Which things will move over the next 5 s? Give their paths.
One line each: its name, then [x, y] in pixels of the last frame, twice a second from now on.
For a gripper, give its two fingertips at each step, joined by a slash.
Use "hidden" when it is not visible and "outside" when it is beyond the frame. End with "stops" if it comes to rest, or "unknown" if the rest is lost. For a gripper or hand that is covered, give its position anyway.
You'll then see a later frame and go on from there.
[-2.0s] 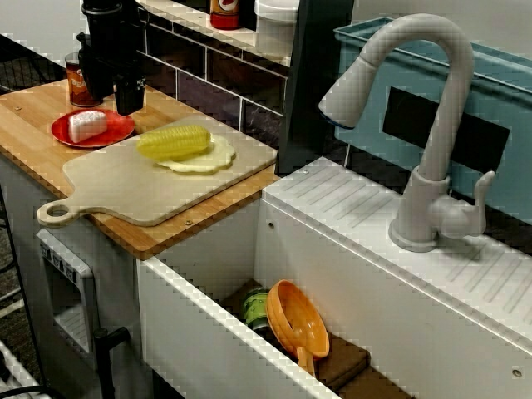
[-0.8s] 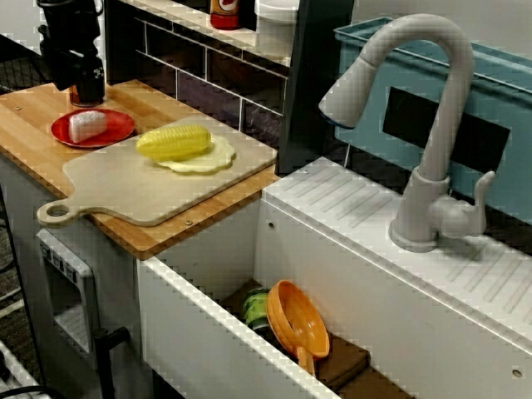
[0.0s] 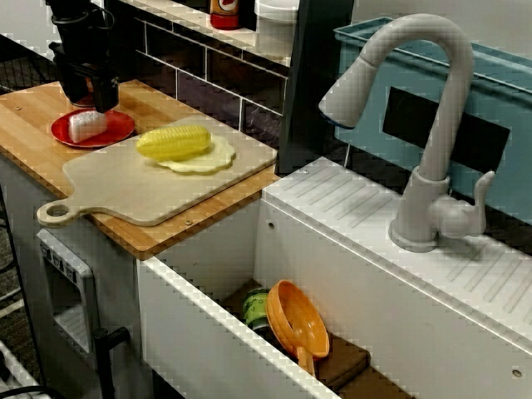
red and white sushi piece: [87, 126] [87, 126] [88, 127] [89, 126] [85, 114] [78, 117] [75, 133] [75, 148] [87, 156] [98, 164] [104, 163]
black robot gripper: [75, 101]/[103, 111] [78, 105]/[108, 116] [70, 121]/[101, 135] [76, 120]/[97, 131] [73, 107]/[95, 119] [67, 110]/[88, 122] [66, 126]/[87, 140] [67, 141]/[89, 155] [79, 146]/[104, 162] [91, 152]/[118, 169] [85, 135]/[116, 151]

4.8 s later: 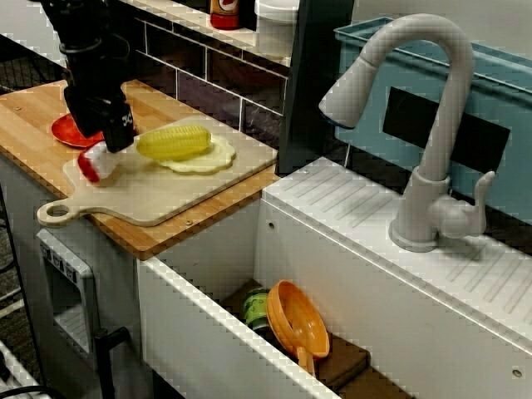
red and white sushi piece: [100, 162] [109, 163] stops
yellow corn cob: [175, 143] [175, 143] [175, 143] [175, 143] [175, 143] [175, 143] [175, 143] [175, 143] [175, 142] [173, 127] [152, 111]
black robot gripper: [86, 136]/[117, 151] [84, 135]/[114, 150] [90, 136]/[120, 152] [105, 131]/[135, 148] [128, 126]/[157, 143] [145, 128]/[173, 146] [154, 131]/[182, 149] [163, 134]/[189, 152] [165, 137]/[188, 155] [163, 124]/[186, 142] [143, 108]/[166, 125]

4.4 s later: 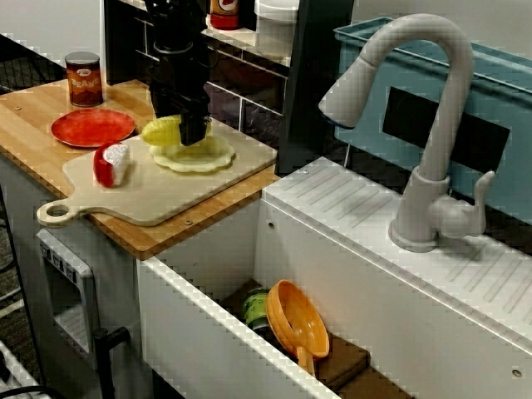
yellow corn cob: [177, 131] [157, 114] [136, 97] [116, 81] [104, 78] [95, 82] [88, 98] [82, 116] [87, 126] stops
black robot gripper: [167, 127]/[190, 145] [147, 112]/[170, 129] [127, 96]/[149, 112] [107, 80]/[129, 95] [94, 78]/[116, 92] [85, 82]/[107, 95] [78, 98]/[101, 111] [71, 111]/[95, 125] [65, 102]/[95, 117] [54, 96]/[82, 111] [42, 91]/[70, 105]

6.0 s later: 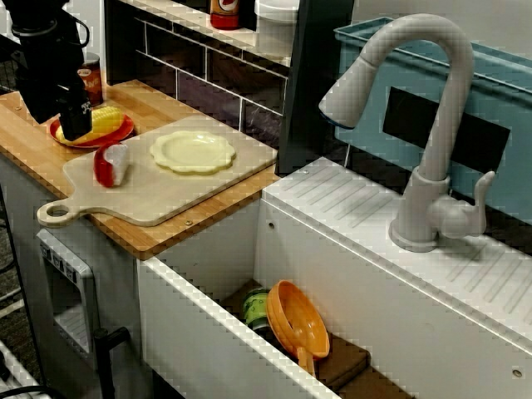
red and white sushi piece: [111, 164] [111, 164] [111, 164] [111, 164] [109, 164] [105, 161] [110, 161] [130, 161] [147, 154] [155, 145] [162, 136]
black robot gripper: [42, 122]/[74, 140] [61, 130]/[97, 147] [71, 140]/[114, 154] [79, 151]/[125, 162] [86, 161]/[128, 171] [87, 162]/[123, 172] [96, 162]/[127, 175] [118, 161]/[147, 176] [136, 152]/[161, 169] [144, 144]/[169, 160] [153, 136]/[176, 152]

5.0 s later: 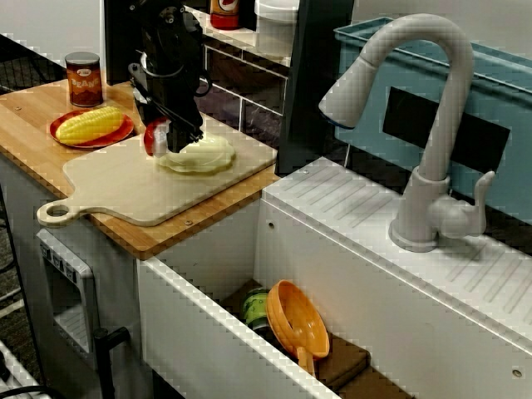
red and white sushi piece: [162, 136] [170, 136] [181, 139] [186, 140] stops
black robot gripper: [153, 136]/[176, 152] [160, 135]/[183, 151] [158, 124]/[190, 145] [154, 109]/[188, 132] [146, 96]/[180, 116] [131, 89]/[165, 108] [113, 84]/[145, 101] [97, 77]/[129, 95] [86, 80]/[117, 98] [74, 83]/[105, 100] [73, 91]/[106, 106]

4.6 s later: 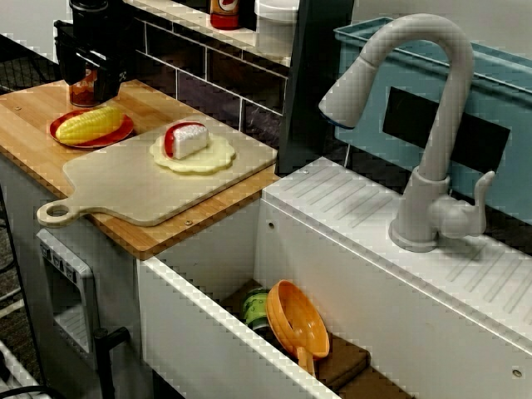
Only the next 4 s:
yellow corn cob: [91, 126] [91, 126] [91, 126] [90, 124] [89, 121] [87, 119] [83, 108] [78, 91] [76, 97]
black robot gripper: [72, 84]/[103, 101] [74, 92]/[107, 108] [76, 101]/[110, 115] [77, 106]/[110, 120] [76, 110]/[108, 123] [76, 113]/[105, 127] [74, 106]/[102, 121] [69, 90]/[99, 104] [70, 96]/[100, 111]

